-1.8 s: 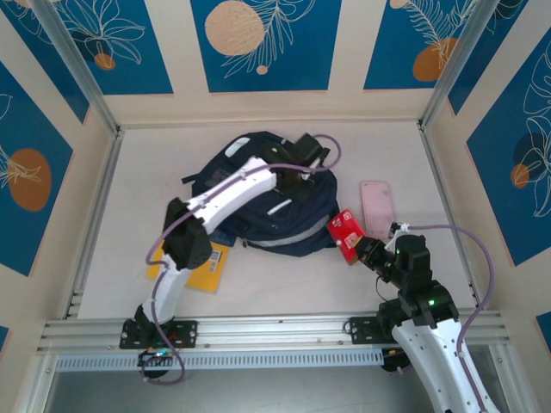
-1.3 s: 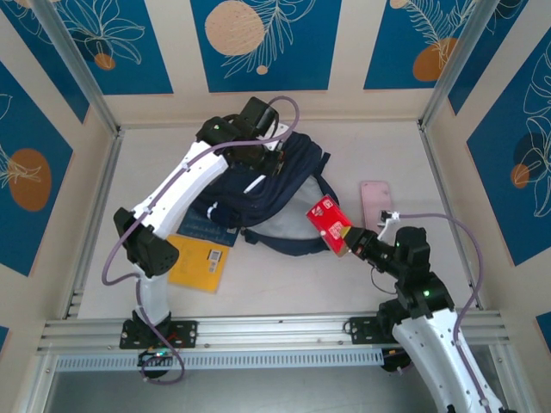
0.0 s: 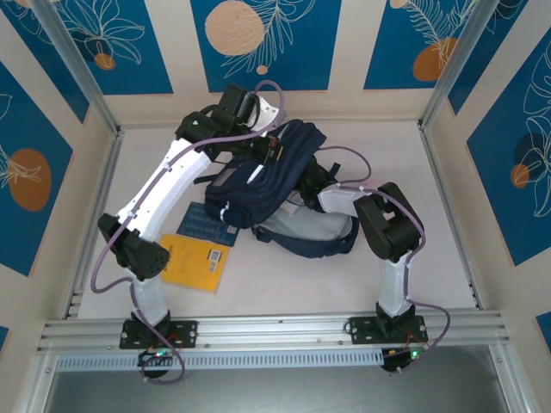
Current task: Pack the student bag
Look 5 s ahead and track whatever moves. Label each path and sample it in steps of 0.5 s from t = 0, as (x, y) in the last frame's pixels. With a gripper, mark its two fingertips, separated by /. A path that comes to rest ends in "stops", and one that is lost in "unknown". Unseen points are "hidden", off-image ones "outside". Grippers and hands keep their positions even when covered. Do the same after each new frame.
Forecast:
navy blue backpack: (278, 189) (272, 170) (272, 164) (272, 170) (266, 171) stops
pink pencil case: (378, 210) (378, 210) (378, 210) (378, 210) (378, 210) (378, 210) (376, 211) (370, 213) (367, 210) (340, 216) (306, 225)
robot's left gripper: (277, 151)/(277, 151) (269, 123)/(269, 123) (267, 106)/(267, 106) (289, 133)/(290, 133) (276, 153)/(288, 155) (258, 178)/(273, 175) (252, 192)/(267, 193) (253, 194)/(268, 194) (253, 196)/(268, 197) (259, 201)/(275, 200) (274, 207)/(291, 207)
robot's right gripper: (265, 159)/(275, 173) (278, 149)/(297, 159) (294, 182)/(315, 189) (330, 189)/(354, 201) (348, 185)/(373, 201) (364, 185)/(392, 195) (359, 196)/(385, 208) (354, 209)/(381, 220) (352, 210)/(377, 218) (318, 213)/(345, 212) (290, 238)/(313, 226)

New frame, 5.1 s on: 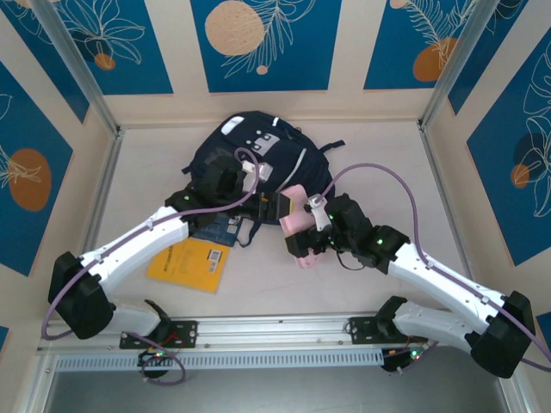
pink pencil case: (300, 226) (299, 226) (299, 226) (289, 212) (280, 198) (283, 194) (289, 193) (308, 214) (326, 235) (333, 246) (334, 244)
robot's left gripper: (276, 207)/(292, 208) (290, 211)/(298, 211) (292, 211)/(298, 210) (273, 196)/(279, 194) (263, 187)/(267, 182) (267, 186)/(270, 181) (273, 184)/(276, 178) (264, 193)/(278, 183) (280, 169)/(301, 174) (290, 173)/(305, 179) (295, 180)/(295, 180)
robot's right gripper: (289, 239)/(311, 226) (287, 239)/(309, 227) (286, 237)/(312, 225) (304, 219)/(329, 216) (314, 206)/(316, 229) (305, 200)/(302, 215) (312, 199)/(310, 205) (332, 203)/(331, 209) (349, 235)/(351, 242) (348, 247)/(352, 253) (348, 248)/(352, 253)

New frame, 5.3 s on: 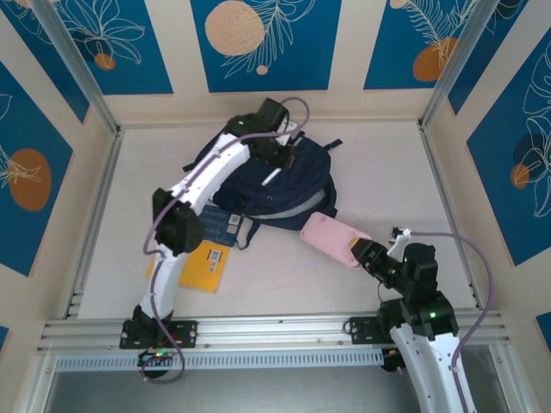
navy blue backpack: (267, 176) (277, 182) (278, 188) (279, 191) (278, 186) (279, 192) (291, 194) (300, 190) stops
pink pencil case: (336, 239) (330, 225) (326, 209) hidden hidden hidden hidden hidden hidden hidden hidden
yellow book: (189, 262) (189, 262) (189, 262) (189, 262) (189, 262) (189, 262) (189, 262) (189, 262) (189, 262) (189, 262) (202, 264)
robot's left gripper: (288, 163)/(288, 163) (279, 144)/(279, 144) (290, 154)/(290, 154) (292, 155)/(292, 155) (284, 145)/(284, 145) (290, 157)/(290, 157) (334, 179)/(334, 179) (332, 185)/(345, 190) (250, 182)/(281, 189) (168, 245)/(197, 228) (172, 275)/(198, 256)
robot's right gripper: (352, 241)/(356, 246) (349, 228)/(351, 232) (339, 207)/(341, 212) (286, 173)/(290, 179) (267, 163)/(280, 182) (319, 199)/(333, 213) (322, 239)/(333, 248) (296, 234)/(313, 245) (310, 246)/(329, 253) (302, 246)/(323, 245) (268, 250)/(285, 247)

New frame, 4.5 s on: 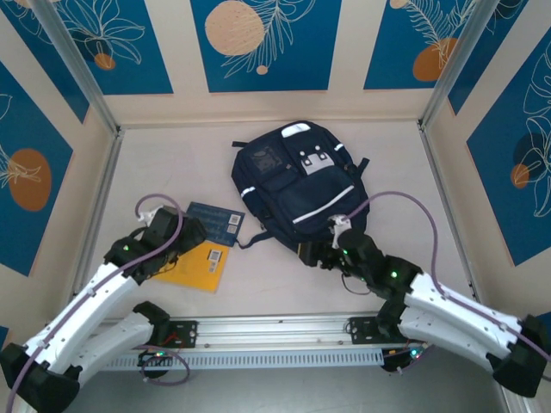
yellow book: (189, 262) (202, 264) (216, 266) (229, 267) (233, 266) (239, 262) (240, 268) (238, 269) (238, 269) (243, 268) (245, 267)
dark blue book: (211, 224) (214, 220) (217, 217) (219, 215) (220, 214) (223, 211) (225, 209) stops
robot's left gripper: (167, 246)/(197, 229) (173, 275)/(199, 257) (188, 274)/(214, 264) (220, 275)/(246, 270) (205, 282)/(223, 274) (214, 279)/(228, 271) (213, 281)/(228, 272) (213, 281)/(227, 273) (214, 280)/(224, 274) stops
robot's right gripper: (302, 246)/(323, 244) (268, 250)/(285, 247) (271, 248)/(288, 245) (283, 248)/(300, 248) (253, 245)/(272, 242) (242, 252)/(259, 247) (241, 251)/(255, 251) (238, 246)/(250, 250) (230, 243)/(238, 248) (233, 260)/(239, 263) (252, 253)/(264, 250)

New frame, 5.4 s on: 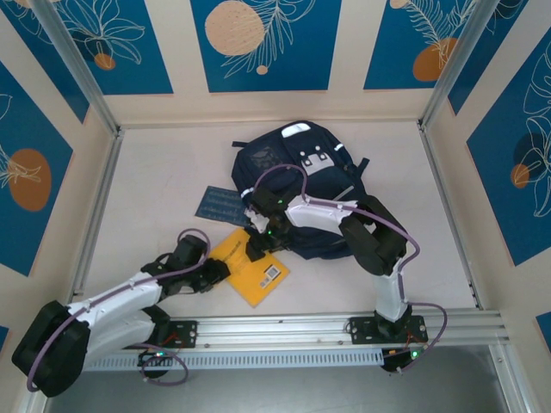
yellow book: (248, 267) (255, 254) (262, 242) (269, 240) (272, 244) (271, 246) (244, 231) (223, 220) (224, 220) (226, 220) (304, 199)
robot's left gripper: (223, 279)/(229, 275) (226, 275)/(231, 271) (210, 271)/(233, 260) (228, 250)/(243, 249) (245, 244)/(252, 248) (254, 248)/(254, 249) (231, 239)/(232, 239) (216, 231)/(217, 230) (216, 231)/(217, 230) (218, 231)/(218, 230) (243, 225)/(264, 221)
robot's right gripper: (253, 260)/(267, 254) (240, 257)/(250, 257) (259, 250)/(262, 250) (271, 235)/(272, 235) (275, 239)/(275, 239) (274, 240)/(274, 240) (286, 231)/(295, 233) (275, 230)/(283, 238) (247, 227)/(252, 235) (246, 229)/(246, 230) (311, 212)/(313, 214)

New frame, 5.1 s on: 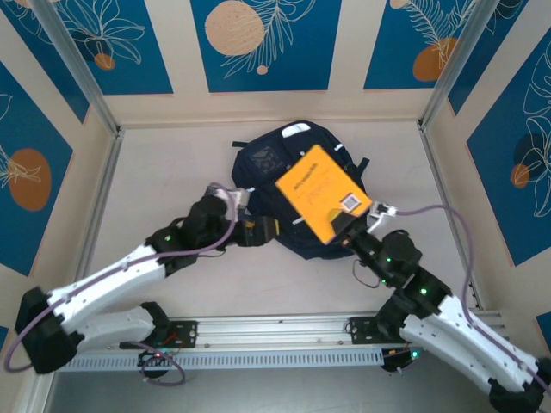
yellow book: (324, 194) (388, 212) (409, 216) (400, 217) (385, 221) (360, 223) (332, 215) (320, 197) (311, 188) hidden hidden
robot's left gripper: (252, 226)/(276, 226) (303, 189)/(330, 205) (322, 202)/(336, 214) (328, 202)/(328, 202) (313, 163)/(313, 163) (312, 158)/(312, 158) (313, 155)/(313, 155) (314, 154)/(314, 154) (317, 154)/(317, 154) (319, 146)/(319, 146) (317, 146)/(317, 146)
robot's right gripper: (331, 211)/(333, 213) (391, 229)/(395, 232) (411, 234)/(415, 236) (399, 231)/(403, 233) (395, 235)/(399, 237) (366, 241)/(368, 243) (336, 225)/(337, 228) (328, 208)/(329, 211) (309, 189)/(310, 192) (289, 163)/(295, 174) (322, 183)/(333, 199)

